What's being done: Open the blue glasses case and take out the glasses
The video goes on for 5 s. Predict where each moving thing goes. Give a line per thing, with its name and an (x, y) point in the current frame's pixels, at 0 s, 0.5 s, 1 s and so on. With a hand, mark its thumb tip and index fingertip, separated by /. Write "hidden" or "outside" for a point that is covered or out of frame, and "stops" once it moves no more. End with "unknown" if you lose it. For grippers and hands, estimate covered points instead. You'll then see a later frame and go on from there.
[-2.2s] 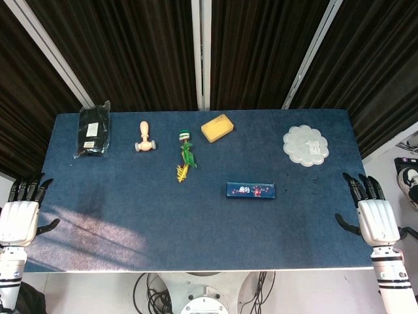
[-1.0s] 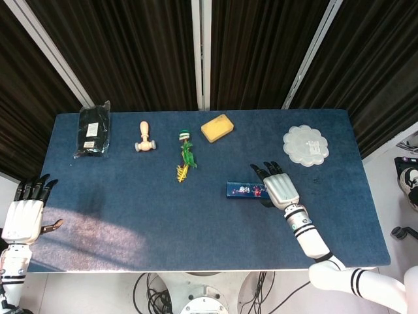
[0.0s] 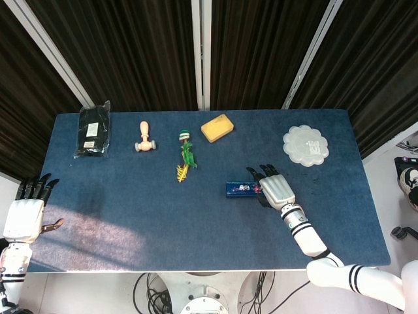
blue glasses case: (250, 190) (250, 189) (249, 182) (249, 180) (248, 179) (241, 180) (228, 189) (229, 194) (231, 190) (232, 185) (233, 179)
thin-framed glasses: hidden (249, 188) (249, 188) (249, 188) (248, 189) (242, 189) (235, 192) (238, 193) (240, 190) (241, 182) (240, 173)
right robot hand: (256, 194)/(247, 168) (255, 185)/(245, 167) (252, 177)/(243, 152) (247, 184)/(237, 155) (238, 194)/(228, 164) (222, 200)/(209, 176) (229, 214)/(212, 193) (241, 224)/(222, 195) (243, 215)/(228, 181) (248, 196)/(238, 164) (257, 178)/(250, 150)

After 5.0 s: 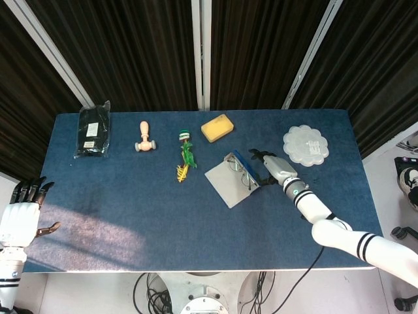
blue glasses case: (233, 179) (233, 180) (236, 194) (236, 194) (236, 194) (236, 194) (237, 193) (237, 190) (237, 186) (236, 183) (236, 183)
thin-framed glasses: (240, 173) (241, 173) (231, 183) (231, 184) (231, 184) (231, 184) (232, 183) (233, 184) stops
right robot hand: (257, 178)/(250, 150) (242, 172)/(235, 150) (224, 188)/(212, 166) (236, 179)/(223, 158) (236, 179)/(228, 166) (235, 178)/(230, 169) (235, 177)/(231, 169) (236, 175)/(232, 167) (237, 175)/(231, 160) (238, 178)/(227, 145) (238, 183)/(235, 176)

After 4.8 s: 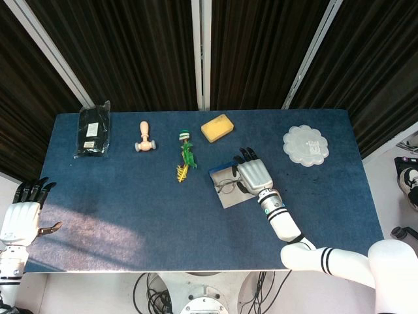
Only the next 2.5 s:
thin-framed glasses: (235, 184) (235, 184) (235, 184) (237, 185) (225, 195) (211, 211)
right robot hand: (238, 183)/(234, 175) (238, 183)/(235, 177) (236, 182)/(233, 177) (235, 182)/(234, 178) (222, 192)/(220, 188) (204, 204)/(201, 200)

